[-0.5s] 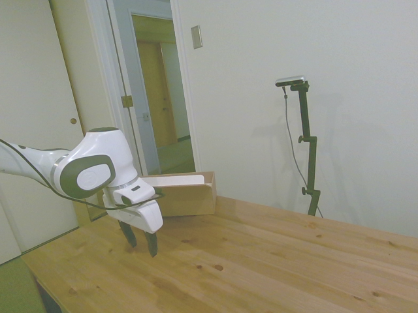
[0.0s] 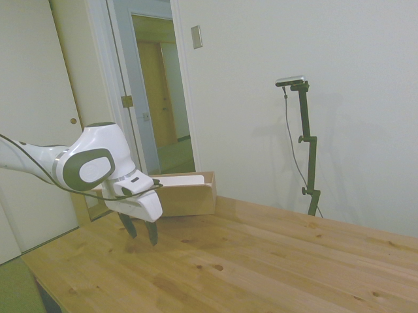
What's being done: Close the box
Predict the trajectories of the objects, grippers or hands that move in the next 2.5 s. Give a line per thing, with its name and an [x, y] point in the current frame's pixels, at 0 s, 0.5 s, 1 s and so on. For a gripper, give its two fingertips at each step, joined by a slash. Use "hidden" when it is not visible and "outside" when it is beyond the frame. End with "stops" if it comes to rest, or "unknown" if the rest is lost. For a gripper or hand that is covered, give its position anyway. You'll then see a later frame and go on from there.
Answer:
cardboard box lid: [150, 185] [150, 185] [155, 169] [160, 172] [164, 175] [167, 177]
robot gripper: [134, 237]/[154, 245] [148, 213]/[168, 218] [168, 168]/[188, 167] [176, 163]/[196, 163] [185, 159]/[205, 158] [190, 156]/[210, 156]

